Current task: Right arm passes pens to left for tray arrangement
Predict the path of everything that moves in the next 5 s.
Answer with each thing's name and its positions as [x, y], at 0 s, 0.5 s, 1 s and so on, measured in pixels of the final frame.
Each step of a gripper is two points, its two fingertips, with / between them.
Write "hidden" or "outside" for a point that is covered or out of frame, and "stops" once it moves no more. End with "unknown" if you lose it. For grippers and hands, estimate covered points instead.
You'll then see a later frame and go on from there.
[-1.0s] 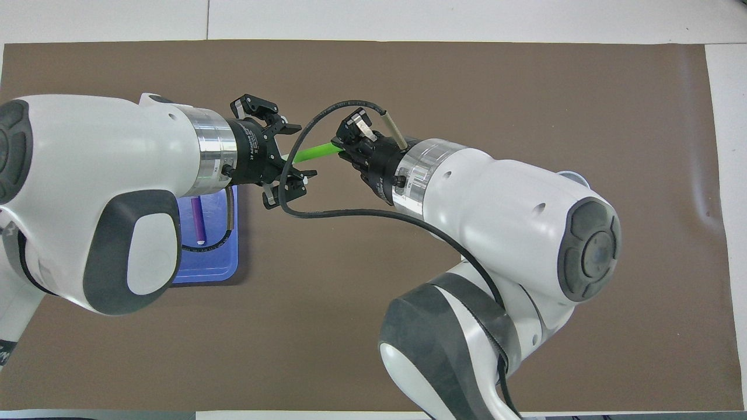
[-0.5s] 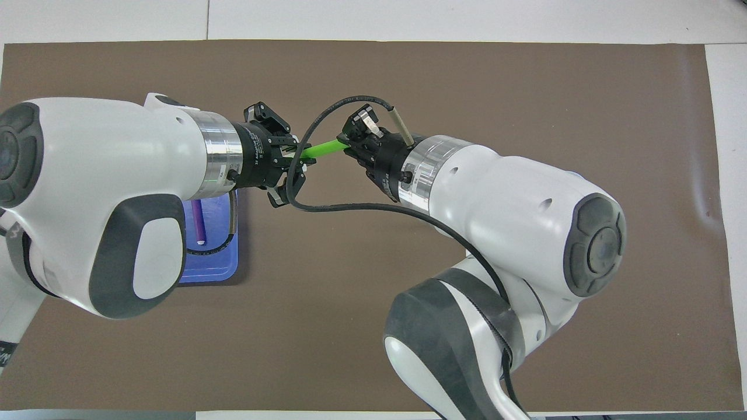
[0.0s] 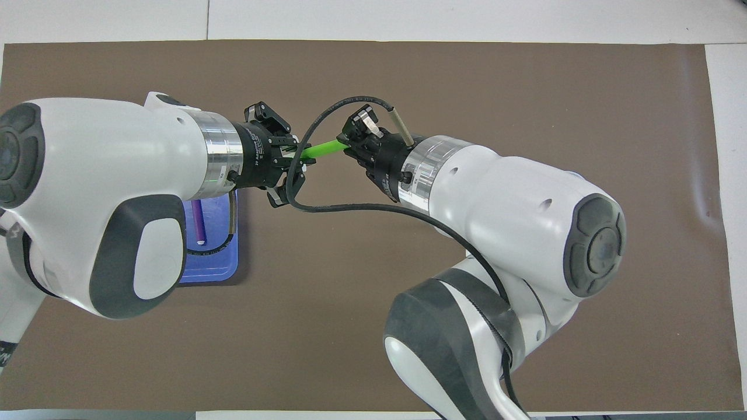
green pen: [321, 149] [314, 143] [247, 173] [146, 228] [127, 237] [129, 237] stops
robot's left gripper: [303, 146]/[306, 158] [292, 141]/[295, 153] [234, 160]/[232, 171] [141, 205]/[135, 211] [130, 224]/[122, 226] [132, 224]/[124, 226] [141, 221]/[109, 225] [139, 197]/[91, 200] [135, 198]/[75, 203] [126, 215]/[63, 220] [110, 203]/[45, 209]
robot's right gripper: [347, 146]/[342, 136] [370, 164]/[341, 118] [472, 161]/[426, 132] [568, 173]/[514, 163] [638, 193]/[577, 190] [726, 197]/[664, 198] [729, 200]/[661, 206] outside/[679, 205] stops

